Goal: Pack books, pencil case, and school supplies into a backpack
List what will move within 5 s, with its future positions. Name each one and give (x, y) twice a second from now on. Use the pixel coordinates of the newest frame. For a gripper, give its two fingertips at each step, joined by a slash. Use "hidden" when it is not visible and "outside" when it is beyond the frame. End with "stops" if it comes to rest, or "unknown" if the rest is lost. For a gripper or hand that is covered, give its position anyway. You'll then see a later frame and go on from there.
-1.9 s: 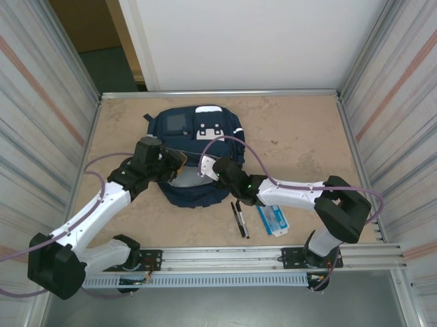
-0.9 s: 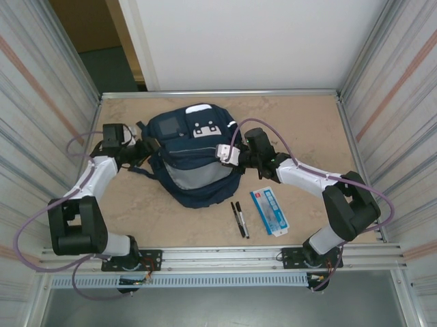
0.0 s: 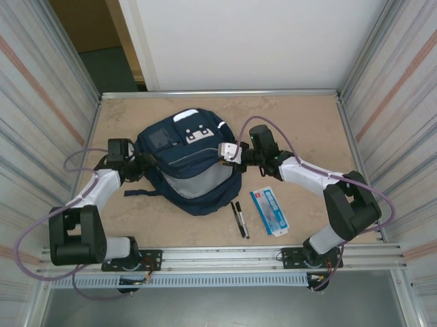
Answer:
navy blue backpack: (190, 160) (192, 160) (190, 168) (188, 171) (185, 172) (178, 171) (174, 167) (176, 167) stops
robot's left gripper: (131, 171)/(139, 164) (138, 169)/(145, 162) (139, 167)/(144, 158) (125, 180)/(131, 169) (134, 178)/(136, 174) (126, 181)/(126, 180) (127, 187)/(127, 186) (133, 185)/(133, 185) (132, 187)/(138, 172) (152, 162)/(169, 156) (213, 174)/(229, 176)
robot's right gripper: (220, 157)/(220, 157) (218, 159)/(218, 158) (215, 163)/(215, 163) (215, 163)/(215, 162) (214, 166)/(214, 165) (211, 148)/(211, 147) (222, 144)/(227, 135) (220, 164)/(231, 158) (239, 161)/(263, 157) (271, 189)/(292, 194) (276, 207)/(288, 213)

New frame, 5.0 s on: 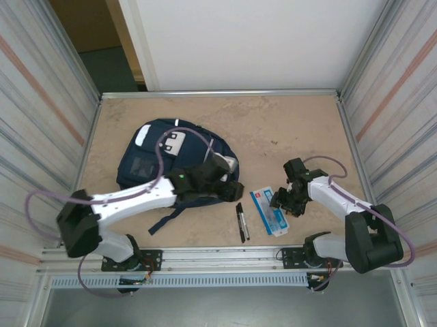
navy blue backpack: (178, 164) (178, 164) (178, 164) (178, 164) (178, 164) (178, 164) (178, 164) (177, 164) (176, 164) (185, 167) (196, 171)
blue and white stationery package: (270, 212) (265, 211) (263, 211) (258, 209) (253, 208) (253, 204) (264, 188) (262, 185) (260, 181) (245, 174) (225, 166)
black pen: (240, 224) (240, 224) (240, 224) (235, 224) (229, 224) stops
white pen with black cap: (244, 221) (244, 221) (244, 221) (239, 221) (234, 220) (231, 219) (231, 219) (231, 219) (231, 219) (232, 222) (233, 226)
robot's left gripper: (214, 174)/(230, 177) (249, 184)/(259, 186) (243, 180)/(246, 181) (243, 179)/(243, 179) (243, 179)/(243, 179) (242, 175)/(242, 175) (233, 152)/(243, 152) (205, 150)/(217, 152) (201, 152)/(201, 152) (186, 129)/(187, 129) (185, 131)/(186, 131)
robot's right gripper: (276, 208)/(288, 213) (272, 209)/(277, 213) (274, 206)/(282, 213) (264, 204)/(273, 211) (257, 202)/(263, 207) (262, 202)/(262, 202) (272, 187)/(272, 187) (275, 181)/(276, 181) (269, 181)/(269, 181) (252, 171)/(252, 171) (226, 163)/(226, 163)

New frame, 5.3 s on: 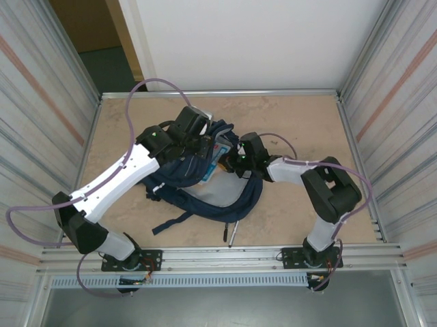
navy blue backpack: (203, 173) (199, 171) (198, 170) (198, 170) (198, 169) (198, 169) (196, 167) (194, 166) (192, 163) (190, 161) (188, 160)
robot's left gripper: (187, 133)/(187, 133) (181, 135)/(182, 135) (175, 135)/(175, 135) (179, 136)/(180, 136) (182, 136)/(183, 136) (180, 136)/(181, 135) (182, 139)/(182, 139) (183, 139)/(184, 139) (183, 137)/(183, 137) (171, 151)/(185, 147) (146, 179)/(161, 170)
robot's right gripper: (219, 162)/(219, 162) (200, 151)/(205, 158) (205, 158)/(215, 168) (208, 158)/(214, 162) (209, 146)/(211, 147) (215, 147)/(222, 151) (205, 154)/(208, 155) (196, 146)/(197, 146) (226, 144)/(231, 146) (233, 178)/(242, 177) (209, 195)/(219, 193)

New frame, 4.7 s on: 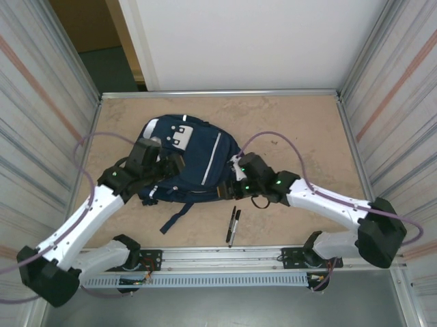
navy blue backpack: (189, 160) (187, 160) (188, 161) (189, 162) (191, 163) (193, 163) (195, 164) stops
robot's left gripper: (148, 165)/(164, 157) (142, 183)/(155, 172) (146, 183)/(150, 179) (148, 176)/(148, 176) (154, 179)/(154, 179) (158, 182)/(158, 181) (158, 181)/(159, 181) stops
robot's right gripper: (221, 189)/(230, 187) (200, 198)/(211, 195) (194, 195)/(200, 193) (176, 189)/(188, 186) (176, 190)/(186, 181) (176, 186)/(183, 178) (179, 190)/(186, 184) (179, 182)/(189, 179) (181, 184)/(186, 183) (183, 183)/(185, 182) (191, 179)/(191, 179)

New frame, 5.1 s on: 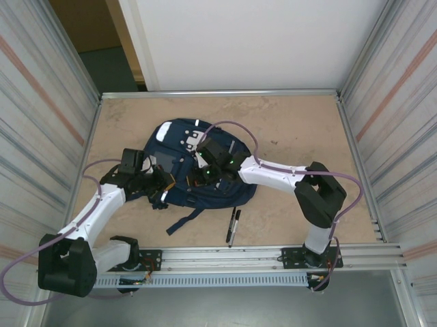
navy blue backpack: (198, 165) (199, 165) (198, 165) (197, 166) (197, 166) (197, 167) (198, 163) (200, 158) (201, 153) (199, 151) (198, 149)
robot's left gripper: (162, 181)/(162, 181) (162, 181)/(162, 181) (162, 182)/(162, 182) (162, 184)/(162, 184) (163, 184)/(163, 184) (162, 184)/(162, 184) (162, 183)/(162, 183) (163, 178)/(163, 178) (157, 164)/(158, 163) (150, 180)/(158, 169) (164, 176)/(171, 167)
robot's right gripper: (191, 180)/(191, 180) (188, 178)/(195, 177) (187, 183)/(192, 183) (188, 186)/(190, 186) (190, 187)/(195, 188) (192, 187)/(193, 187) (218, 185)/(219, 185) (236, 184)/(236, 184) (231, 180)/(231, 180) (207, 173)/(207, 173) (215, 183)/(219, 182)

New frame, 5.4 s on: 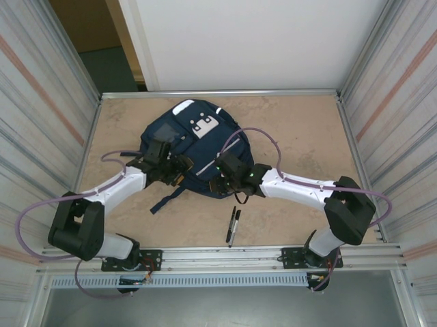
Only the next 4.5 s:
robot's left gripper: (170, 172)/(178, 162) (172, 176)/(182, 163) (179, 169)/(184, 164) (182, 158)/(183, 156) (184, 159)/(185, 157) (186, 157)/(187, 155) (188, 159)/(189, 157) (186, 159)/(187, 157) (181, 160)/(182, 158) (171, 169)/(172, 168)
robot's right gripper: (216, 184)/(222, 183) (213, 185)/(223, 183) (210, 186)/(220, 184) (218, 186)/(229, 184) (215, 179)/(227, 180) (216, 183)/(229, 187) (212, 175)/(222, 181) (221, 180)/(223, 181) (226, 180)/(229, 180) (230, 182)/(231, 182)

